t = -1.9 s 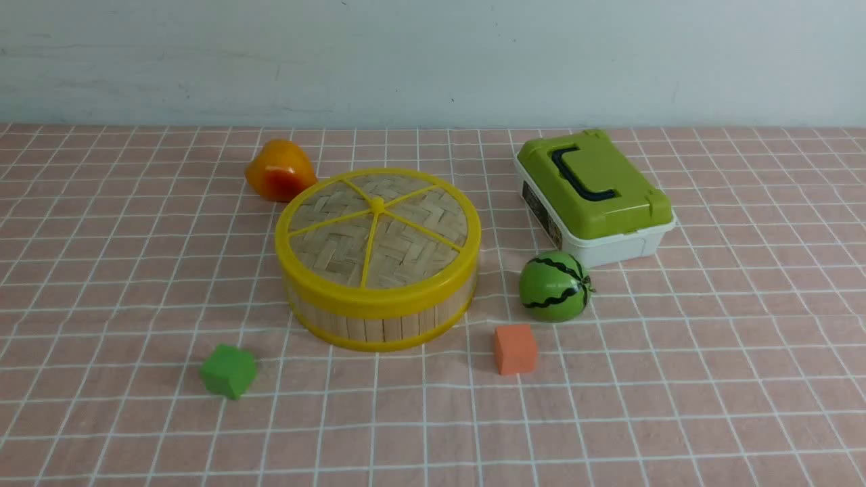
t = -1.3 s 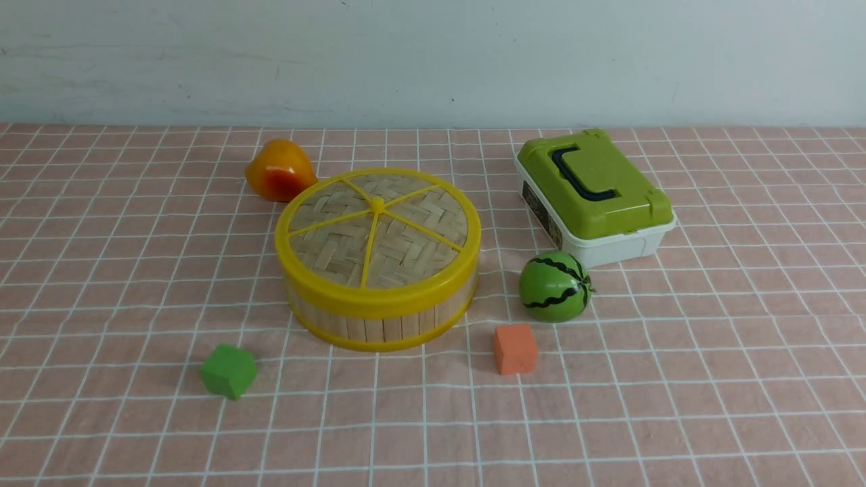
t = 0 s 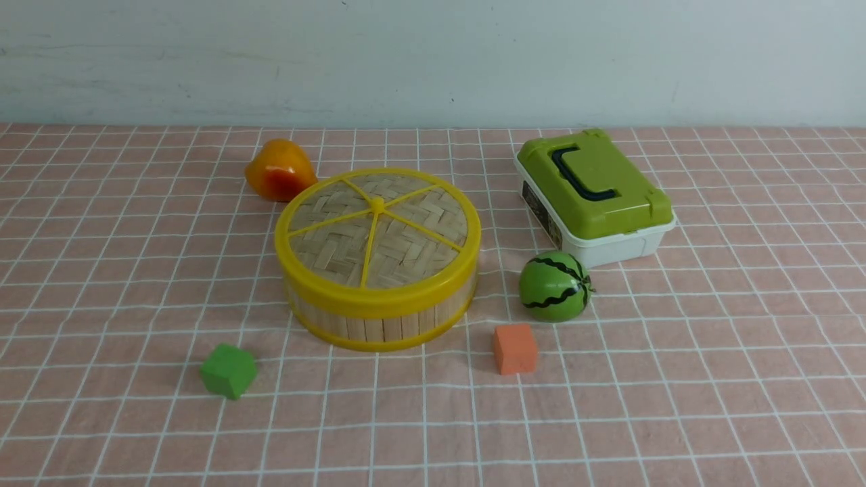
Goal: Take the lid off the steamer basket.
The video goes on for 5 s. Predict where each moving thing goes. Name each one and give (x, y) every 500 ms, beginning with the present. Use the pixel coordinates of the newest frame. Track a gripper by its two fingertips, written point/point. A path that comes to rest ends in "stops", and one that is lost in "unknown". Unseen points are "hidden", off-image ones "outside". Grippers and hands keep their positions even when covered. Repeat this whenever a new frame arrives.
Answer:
yellow-rimmed woven steamer lid: (379, 238) (379, 238) (379, 238) (379, 238) (379, 238) (379, 238) (379, 238) (379, 238) (379, 238) (382, 172) (207, 111)
robot's left gripper: outside outside outside (30, 134)/(30, 134) (343, 207)/(343, 207) (362, 181)/(391, 187) (366, 203)/(390, 210) (364, 198)/(386, 205) (371, 204)/(381, 207) (369, 135)/(380, 137) (120, 115)/(134, 115)

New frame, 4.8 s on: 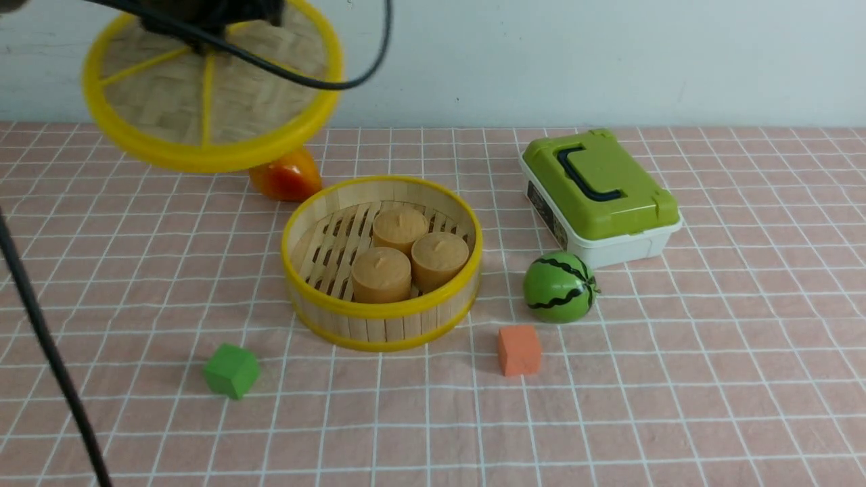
yellow-rimmed woven steamer lid: (212, 78) (200, 160) (188, 241) (183, 273) stops
robot's left gripper: (207, 36)/(221, 39) (145, 185)/(157, 185) (171, 243)/(188, 241) (122, 123)/(147, 117) outside outside outside outside outside stops

